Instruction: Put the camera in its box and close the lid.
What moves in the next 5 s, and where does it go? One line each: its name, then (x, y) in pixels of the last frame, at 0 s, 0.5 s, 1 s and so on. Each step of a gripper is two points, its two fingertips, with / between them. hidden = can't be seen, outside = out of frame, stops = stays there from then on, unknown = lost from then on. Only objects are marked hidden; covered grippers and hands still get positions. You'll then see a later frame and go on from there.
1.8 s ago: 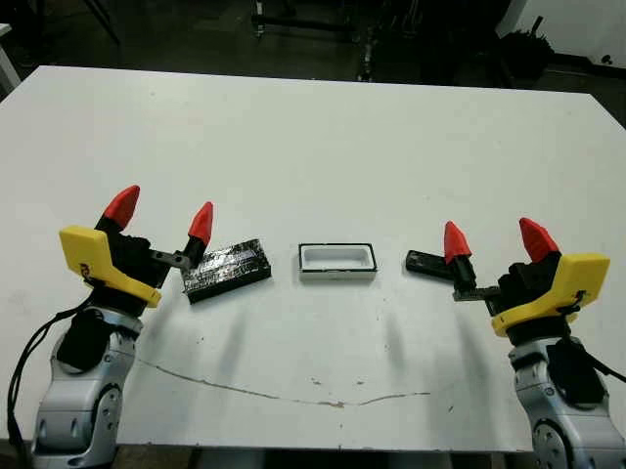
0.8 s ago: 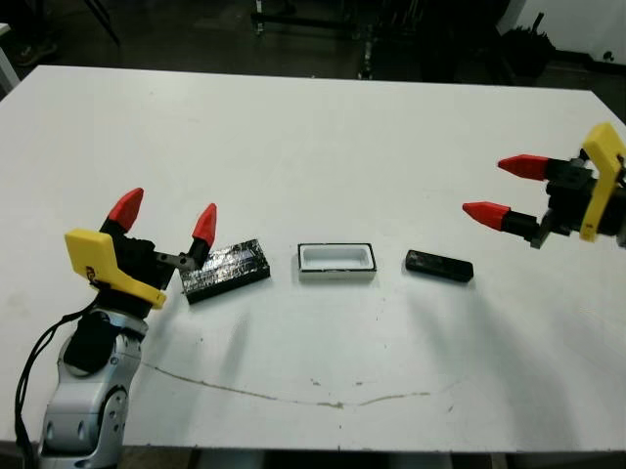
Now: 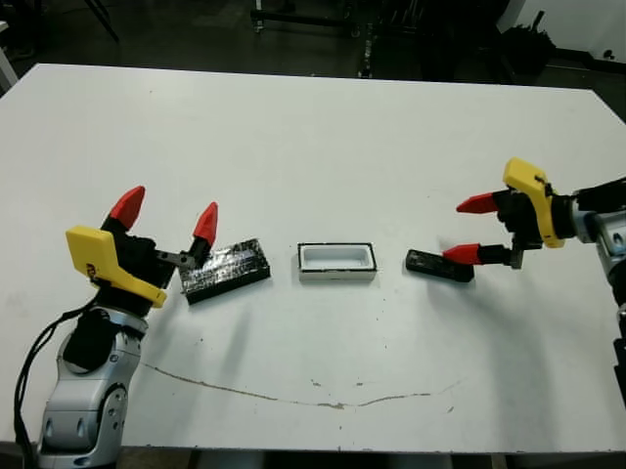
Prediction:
small black camera: (439, 266) (439, 266) (439, 266) (439, 266) (439, 266) (439, 265) (438, 264) (437, 250) (426, 226) (369, 192) (342, 211)
left gripper: (143, 187)/(215, 202) (144, 189)/(216, 205) (146, 192)/(216, 208) (147, 195)/(216, 209) (147, 196)/(216, 211) (148, 197)/(217, 212) (148, 197)/(218, 212) (148, 197)/(218, 212) (149, 196)/(218, 212) (151, 198)/(220, 215) (152, 200)/(221, 217)
right gripper: (443, 254)/(457, 209) (437, 261)/(448, 215) (431, 269)/(439, 222) (428, 280)/(434, 234) (422, 284)/(427, 241) (418, 279)/(424, 243) (418, 272)/(423, 247) (417, 255)/(423, 236) (405, 230)/(412, 214) (349, 199)/(353, 179) (323, 220)/(325, 198)

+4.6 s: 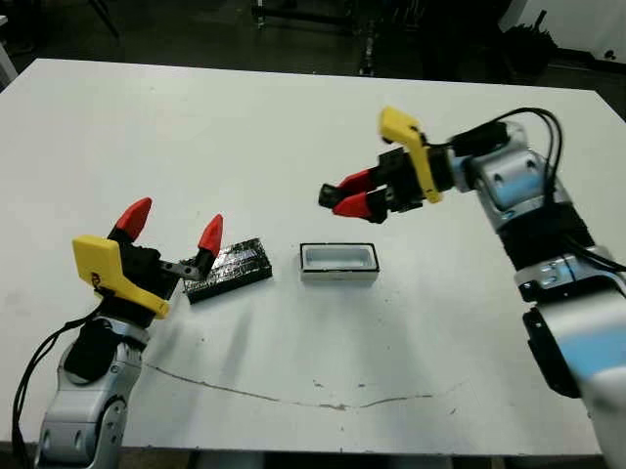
small black camera: (352, 203) (339, 214) (326, 224) (327, 236) (329, 245) (332, 250) (336, 250) stops
left gripper: (151, 198)/(220, 215) (152, 201)/(221, 217) (153, 204)/(223, 220) (154, 204)/(223, 220) (154, 204)/(223, 220) (156, 206)/(225, 222) (156, 208)/(226, 224) stops
right gripper: (333, 211)/(335, 190) (319, 223)/(322, 201) (306, 235)/(308, 212) (308, 246)/(310, 223) (310, 256)/(313, 233) (313, 260)/(315, 237) (318, 260)/(320, 238) (323, 258)/(326, 236) stops

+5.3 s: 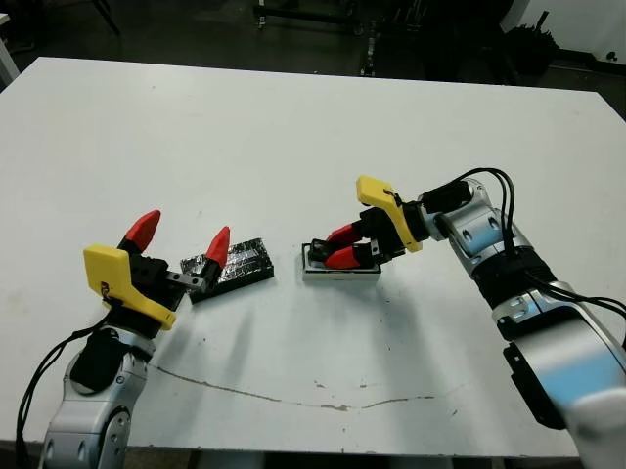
left gripper: (159, 211)/(228, 227) (159, 211)/(228, 227) (160, 211)/(229, 227) (160, 211)/(230, 228) (160, 210)/(229, 227) (164, 193)/(227, 228) (187, 194)/(228, 249) (201, 208)/(230, 262) (203, 217)/(230, 269) (203, 224)/(228, 277) (202, 229)/(225, 281)
right gripper: (325, 263)/(326, 241) (330, 278)/(328, 244) (338, 294)/(330, 244) (345, 289)/(334, 238) (352, 237)/(354, 185) (410, 207)/(436, 174) (468, 224)/(490, 213) (486, 238)/(493, 234) stops

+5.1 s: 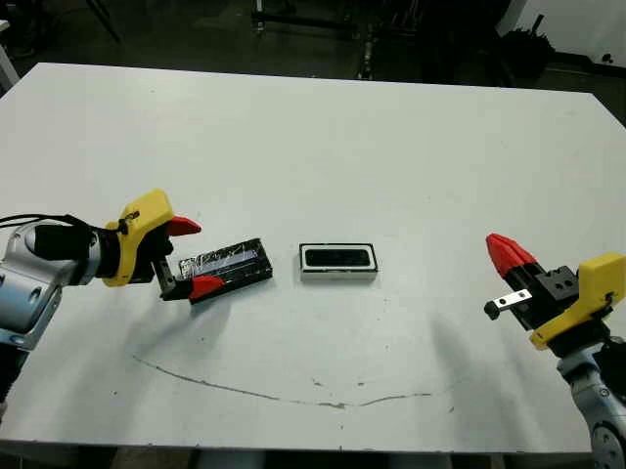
left gripper: (202, 230)/(224, 282) (201, 229)/(224, 281) (200, 222)/(225, 272) (202, 213)/(228, 265) (208, 213)/(231, 267) (213, 219)/(232, 275) (216, 223)/(231, 282) (218, 229)/(231, 288) (216, 246)/(230, 303) (216, 255)/(230, 301) (216, 255)/(231, 290)
right gripper: (487, 237)/(491, 234) (483, 240)/(487, 236) (480, 242)/(484, 238) (477, 245)/(481, 241) (476, 248)/(479, 244) stops

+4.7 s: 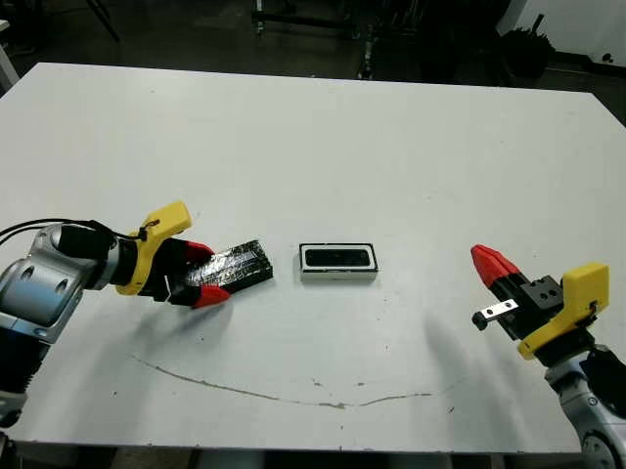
glossy black box lid: (228, 273) (229, 271) (243, 236) (269, 242) (295, 247) (303, 254) (314, 258) (319, 255) (322, 251) (324, 250) (329, 253)
left gripper: (216, 256)/(230, 295) (215, 254)/(232, 287) (227, 217)/(244, 254) (257, 222)/(268, 259) (287, 227)/(291, 265) (293, 234)/(299, 273) (306, 238)/(308, 278) (308, 237)/(314, 277) (309, 235)/(318, 274) (315, 234)/(321, 274) (322, 235)/(325, 278)

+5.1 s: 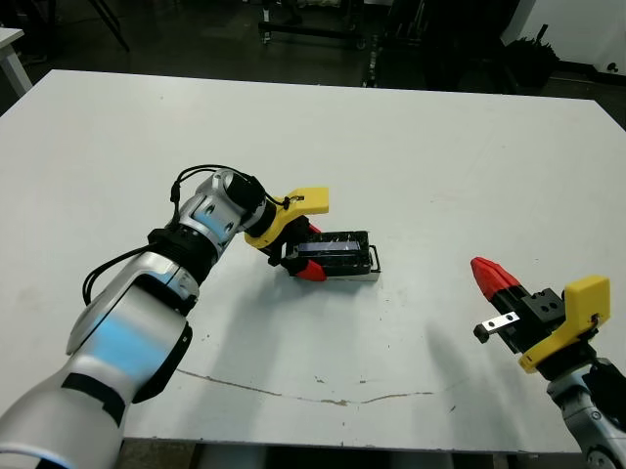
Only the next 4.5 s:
glossy black box lid: (331, 254) (339, 254) (345, 255) (348, 257) (346, 257) (342, 256) (338, 253) (337, 253) (335, 253) (343, 255)
left gripper: (324, 235)/(326, 279) (332, 237)/(338, 281) (340, 237)/(346, 283) (348, 234)/(354, 283) (349, 231)/(352, 283) (340, 228)/(346, 281) (320, 228)/(332, 277) (317, 229)/(329, 278) (305, 228)/(317, 277) (222, 204)/(241, 248)

